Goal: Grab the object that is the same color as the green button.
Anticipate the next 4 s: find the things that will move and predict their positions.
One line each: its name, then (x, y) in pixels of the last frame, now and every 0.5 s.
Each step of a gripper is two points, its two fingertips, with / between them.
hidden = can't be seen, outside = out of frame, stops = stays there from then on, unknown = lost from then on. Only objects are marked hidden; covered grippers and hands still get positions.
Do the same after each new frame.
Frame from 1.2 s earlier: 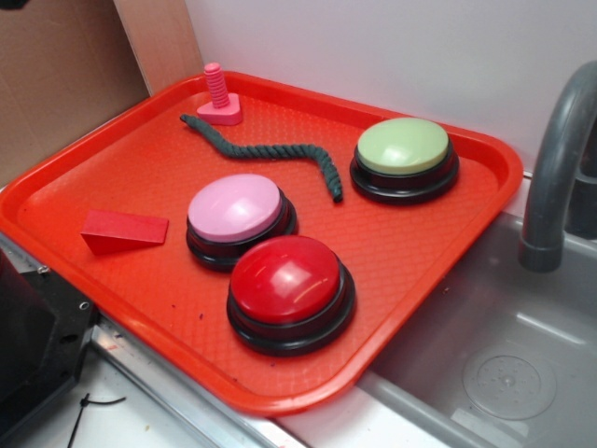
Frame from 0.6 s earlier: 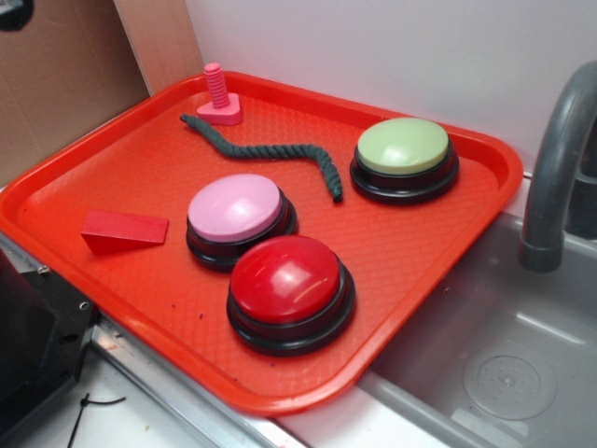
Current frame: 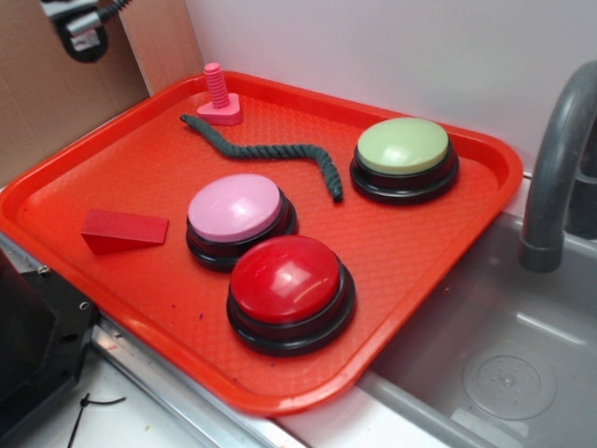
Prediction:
dark green rope: (267, 151) (267, 151) (267, 151) (267, 151) (266, 151) (266, 150) (229, 127) (184, 97) (157, 79)
robot's right gripper: (83, 18)/(106, 52) (176, 43)/(167, 85) (230, 92)/(214, 133) (260, 139)/(241, 176) (259, 146)/(247, 171) (257, 153)/(251, 165) (247, 152)/(242, 162) (192, 114)/(196, 122) (109, 56)/(120, 63)

